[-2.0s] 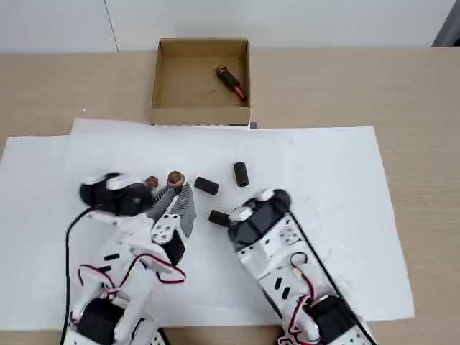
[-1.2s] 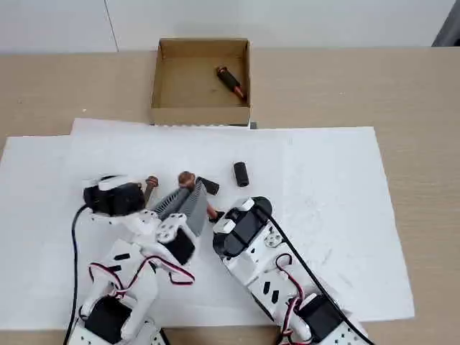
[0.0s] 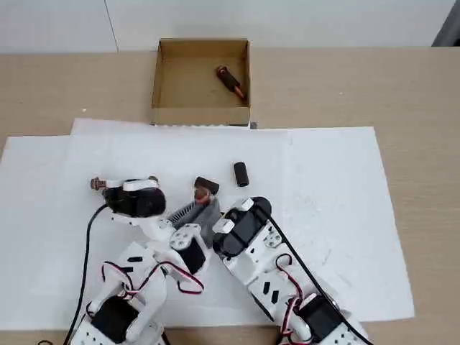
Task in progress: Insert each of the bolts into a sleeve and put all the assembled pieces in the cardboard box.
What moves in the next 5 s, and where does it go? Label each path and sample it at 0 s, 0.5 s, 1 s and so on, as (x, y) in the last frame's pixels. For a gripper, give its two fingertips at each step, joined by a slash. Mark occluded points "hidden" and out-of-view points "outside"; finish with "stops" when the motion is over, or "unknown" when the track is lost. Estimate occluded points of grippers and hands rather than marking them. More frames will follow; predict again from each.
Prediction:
copper bolt: (214, 211) (223, 226) (227, 227) (229, 232) (235, 228) (255, 216) (280, 202) (295, 181) hidden (274, 93) (262, 78)
black sleeve: hidden hidden hidden hidden hidden hidden hidden (294, 179) (284, 131) (272, 91) (260, 74)
left gripper: (204, 201)/(216, 197) (210, 214)/(221, 211) (213, 216)/(224, 213) (203, 209)/(226, 230) (179, 192)/(208, 201) (161, 188)/(188, 193) (144, 187)/(166, 190) (134, 187)/(153, 188) stops
right gripper: (221, 236)/(234, 226) (220, 235)/(232, 224) (220, 233)/(233, 223) (221, 235)/(234, 225) (226, 230)/(239, 220) (246, 216)/(260, 209) (270, 201)/(286, 195) (284, 179)/(302, 175) (275, 134)/(292, 129) (264, 95)/(280, 91) (243, 80)/(257, 73)

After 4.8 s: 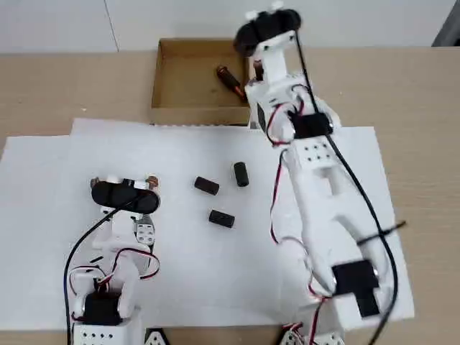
copper bolt: (262, 78) hidden (225, 85) hidden hidden hidden hidden hidden (230, 89) stops
black sleeve: (260, 74) hidden (225, 83) (221, 90) hidden hidden hidden hidden (228, 85) stops
left gripper: (134, 187)/(153, 188) (134, 187)/(153, 188) (134, 187)/(153, 188) (134, 187)/(153, 188) (134, 187)/(153, 188) (134, 187)/(153, 188) (134, 187)/(153, 188) (127, 187)/(147, 187) (119, 186)/(138, 186) (112, 187)/(130, 187) (112, 187)/(130, 187)
right gripper: (253, 79)/(268, 73) (228, 81)/(240, 72) (221, 87)/(232, 75) (216, 93)/(226, 68) (218, 92)/(232, 69) (221, 91)/(238, 71) (229, 104)/(248, 87) (225, 132)/(243, 115) (215, 162)/(231, 144) (202, 176)/(216, 158) (200, 188)/(212, 169)

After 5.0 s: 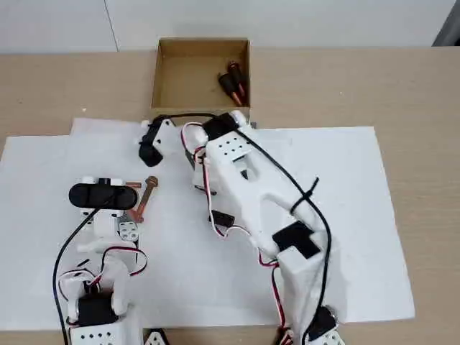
left gripper: (112, 187)/(130, 187) (112, 187)/(130, 187) (112, 187)/(130, 187) (112, 187)/(130, 187) (112, 187)/(130, 187) (106, 184)/(124, 185) (95, 180)/(113, 181) (84, 176)/(103, 177) (101, 176)/(120, 178) (124, 176)/(143, 181) (133, 183)/(153, 188)
right gripper: (200, 188)/(212, 169) (201, 193)/(213, 174) (203, 193)/(212, 177) (204, 186)/(212, 173) (208, 159)/(217, 146) (230, 162)/(241, 151) (265, 184)/(278, 176) (299, 207)/(315, 201) (306, 211)/(322, 206) stops

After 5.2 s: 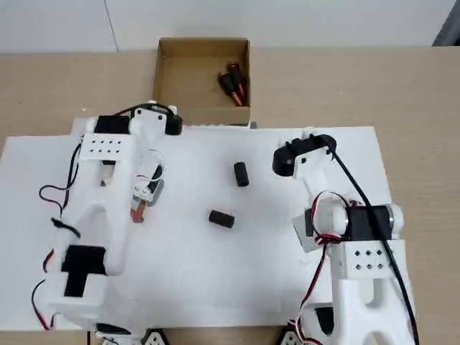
copper bolt: (145, 199) (145, 199) (145, 199) (145, 199) (145, 199) (155, 185) (152, 173) (153, 199) hidden hidden (157, 196)
black sleeve: hidden hidden hidden hidden hidden hidden (318, 206) (323, 216) hidden hidden hidden
left gripper: (135, 185)/(156, 191) (138, 186)/(158, 192) (134, 183)/(155, 188) (139, 185)/(157, 192) (142, 186)/(156, 191) (154, 172)/(165, 177) (151, 159)/(162, 162) (150, 181)/(162, 184) (148, 186)/(160, 188) (145, 188)/(157, 186) (146, 187)/(159, 181)
right gripper: (306, 211)/(322, 206) (305, 213)/(321, 208) (305, 213)/(321, 208) (305, 213)/(321, 208) (305, 213)/(321, 208) (307, 211)/(323, 206) (309, 211)/(325, 205) (314, 218)/(331, 213) (307, 215)/(324, 209) (274, 220)/(289, 213) (232, 230)/(245, 220)

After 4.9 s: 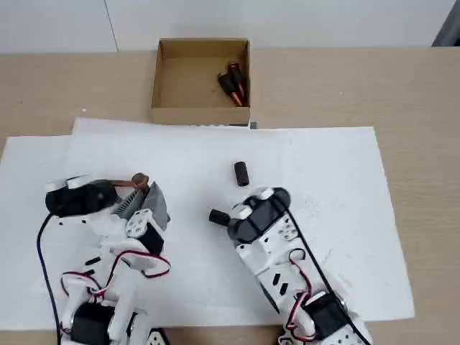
copper bolt: (152, 198) (176, 192) (197, 198) (210, 208) (217, 222) (223, 231) (225, 233) (227, 233) hidden hidden hidden
left gripper: (142, 188)/(155, 182) (164, 183)/(178, 175) (185, 189)/(198, 182) (198, 197)/(211, 191) (205, 210)/(218, 203) (211, 214)/(223, 214) (210, 208)/(225, 221) (188, 199)/(210, 217) (147, 190)/(167, 198) (121, 186)/(140, 187) (120, 187)/(138, 188)
right gripper: (234, 229)/(248, 219) (223, 235)/(235, 225) (218, 237)/(231, 227) (218, 237)/(231, 227) (218, 237)/(230, 227) (217, 237)/(230, 227) (218, 237)/(230, 227) (223, 234)/(236, 224) (245, 223)/(259, 215) (265, 214)/(280, 207) (276, 208)/(293, 202)

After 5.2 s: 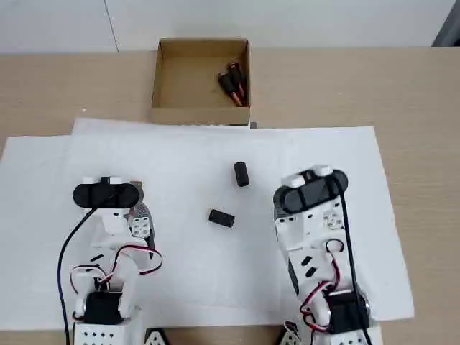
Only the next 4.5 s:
copper bolt: hidden hidden (272, 109) (244, 91) (236, 78) hidden hidden (200, 89) stops
black sleeve: hidden (285, 152) (271, 106) hidden hidden hidden hidden (203, 85) (207, 87) (207, 87)
right gripper: (278, 206)/(295, 200) (277, 155)/(293, 149) (264, 110)/(279, 104) (236, 91)/(250, 85) (226, 78)/(239, 71) (211, 81)/(223, 71) (206, 81)/(221, 67) (208, 81)/(228, 65) (217, 83)/(239, 69) (224, 81)/(246, 69)

